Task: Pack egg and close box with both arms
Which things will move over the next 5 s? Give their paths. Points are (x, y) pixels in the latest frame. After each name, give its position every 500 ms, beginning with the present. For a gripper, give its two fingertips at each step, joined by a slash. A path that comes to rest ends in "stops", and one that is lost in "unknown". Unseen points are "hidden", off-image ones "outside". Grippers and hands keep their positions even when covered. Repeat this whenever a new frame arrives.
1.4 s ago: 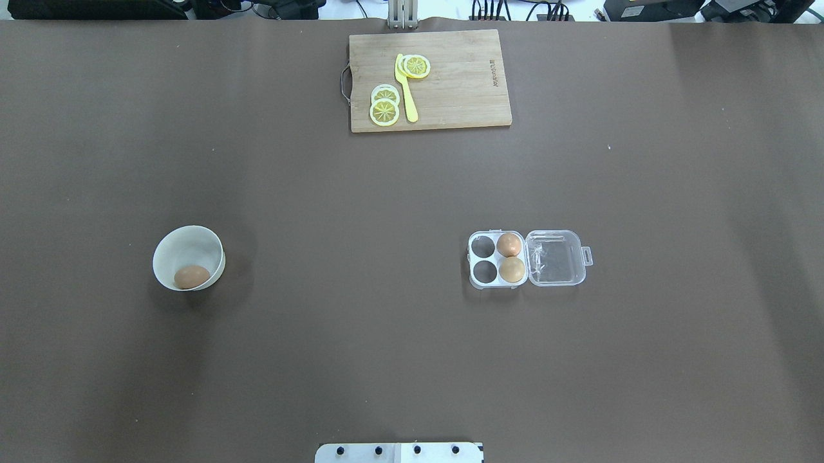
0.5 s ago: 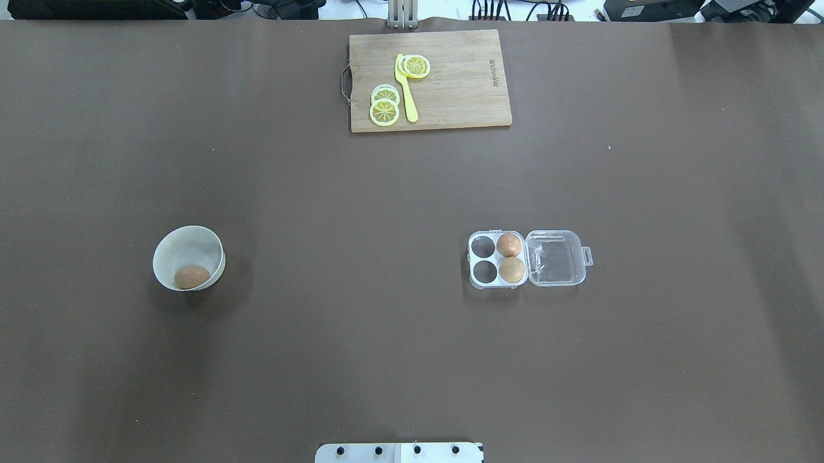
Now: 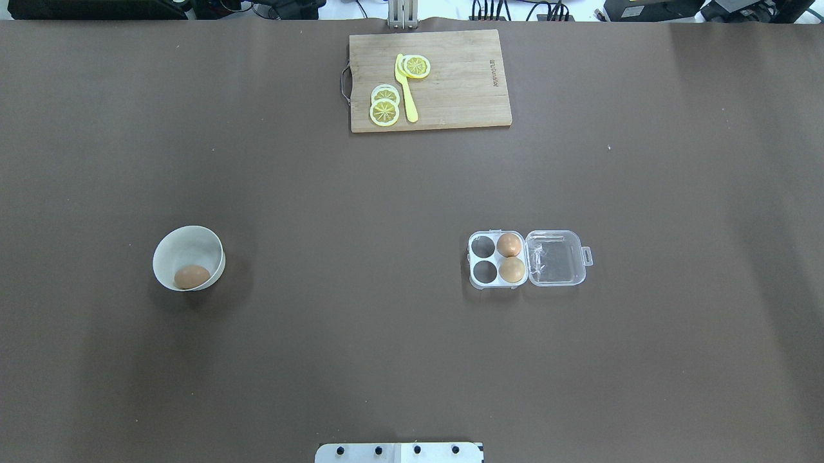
robot's left gripper: outside outside (0, 86)/(27, 118) (125, 141)/(146, 179) (166, 201)/(176, 233) (183, 240)/(190, 271) (185, 246)/(191, 276) (191, 255)/(196, 285) stops

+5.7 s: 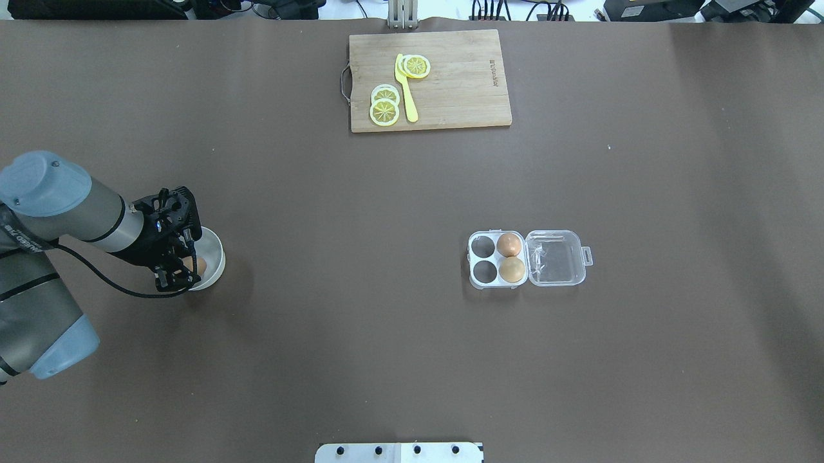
brown egg: (193, 268) (206, 260) (238, 238) (296, 229) (358, 244) (419, 259) (467, 267) (476, 263) (492, 267) (501, 265) (498, 258)
robot's left gripper: (195, 261)/(199, 282) (205, 258)/(208, 279) (237, 230)/(241, 251) (310, 223)/(316, 243) (392, 250)/(399, 271) (454, 268)/(462, 290) (477, 255)/(486, 277) (474, 248)/(484, 270) (495, 261)/(506, 283) (503, 254)/(515, 276) (499, 246)/(511, 268)
robot's right gripper: outside outside outside outside outside outside outside outside outside (810, 173)/outside (803, 171)/outside

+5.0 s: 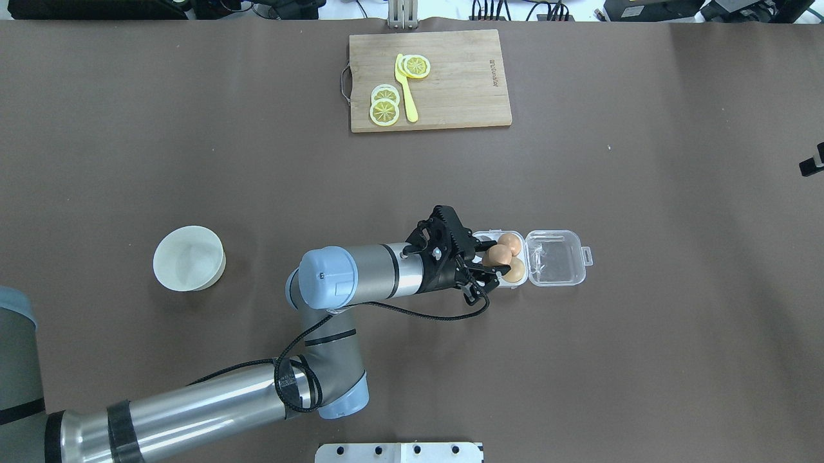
brown egg: (498, 257) (492, 258) (490, 260) (492, 263) (491, 267) (485, 271) stops
robot's left gripper: (499, 246)/(510, 268) (493, 246)/(505, 267) (491, 249)/(502, 270) (493, 253)/(504, 274) (495, 253)/(508, 275) (487, 241)/(512, 282) (472, 215)/(497, 248) (459, 236)/(460, 236) (453, 268)/(453, 268) (475, 281)/(475, 281) (459, 262)/(459, 262)
robot's right gripper: (803, 171)/outside (801, 172)/outside (800, 173)/outside (799, 172)/outside (799, 172)/outside (798, 172)/outside (797, 170)/outside (792, 169)/outside (788, 172)/outside (778, 178)/(821, 183) (771, 179)/(813, 184)

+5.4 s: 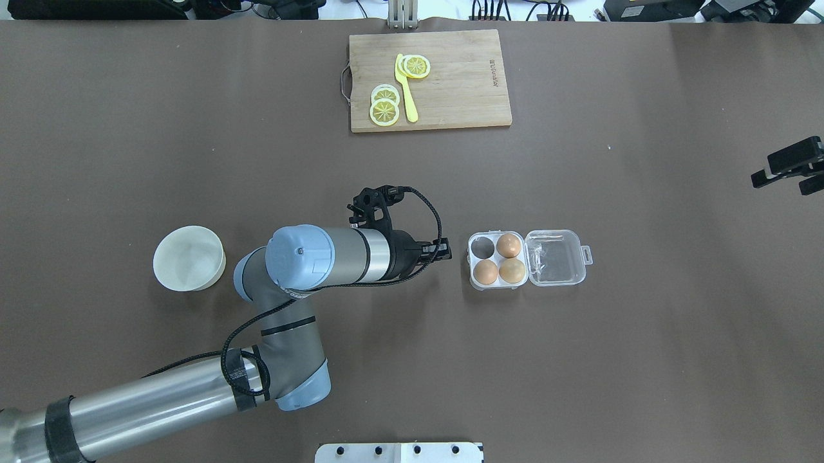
robot's left gripper: (451, 253)/(451, 253) (455, 253)/(455, 253) (466, 258)/(466, 258) (467, 261)/(467, 261) (465, 264)/(465, 264) stops
robot's right gripper: (757, 183)/(801, 188) (739, 189)/(786, 196) (720, 194)/(767, 205) (700, 202)/(746, 213) (687, 208)/(731, 218) (669, 208)/(706, 219) (620, 211)/(651, 224) (596, 221)/(621, 232) (585, 232)/(608, 243) (584, 240)/(602, 248) (588, 245)/(601, 250)

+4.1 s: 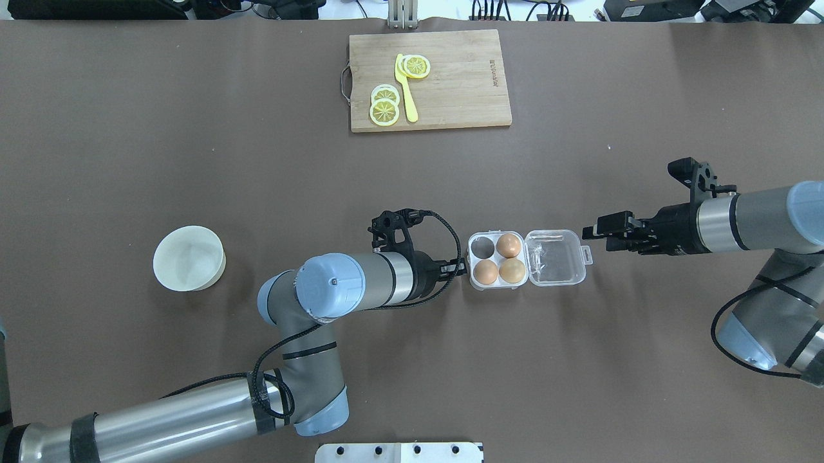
robot's right gripper: (583, 234)/(607, 244) (584, 241)/(602, 248) (588, 245)/(601, 251) (588, 249)/(596, 252) (586, 252)/(594, 255) (584, 254)/(592, 257) (585, 254)/(589, 256) (583, 255)/(586, 257) (582, 255)/(583, 256) (578, 252)/(579, 253) (575, 250)/(577, 251)

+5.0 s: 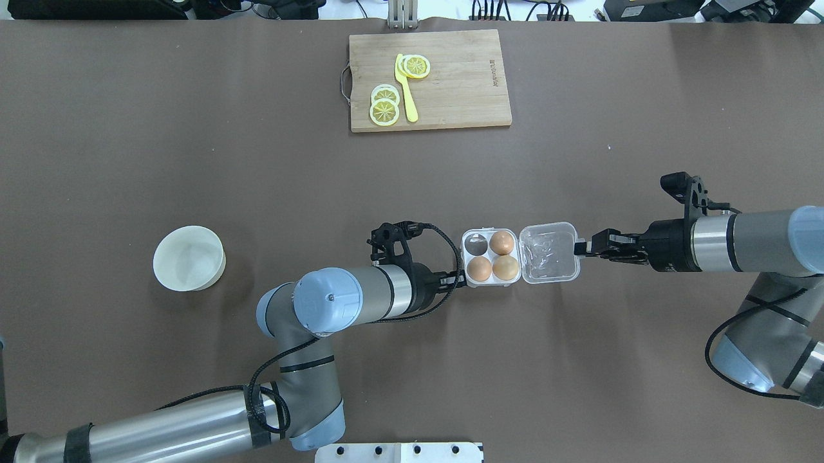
clear plastic egg box: (521, 255) (519, 254) (517, 254) (514, 253) (510, 251) (506, 252) (501, 252) (499, 252) (495, 253) stops
robot's left gripper: (464, 279)/(464, 279) (465, 279)/(465, 279) (465, 279)/(465, 279) (465, 279)/(465, 279) (465, 278)/(465, 278) (465, 278)/(465, 278) (465, 278)/(465, 278) (465, 278)/(465, 278) (465, 278)/(465, 278) (465, 275)/(465, 275) (441, 269)/(446, 269)
robot's right gripper: (575, 250)/(576, 250) (571, 247)/(573, 247) (561, 243)/(564, 244) (547, 237)/(550, 238) (534, 230)/(537, 232) (517, 223)/(520, 225) (503, 227)/(507, 229) (490, 235)/(496, 238) (476, 244)/(482, 246) (459, 236)/(467, 239) (454, 211)/(488, 228)

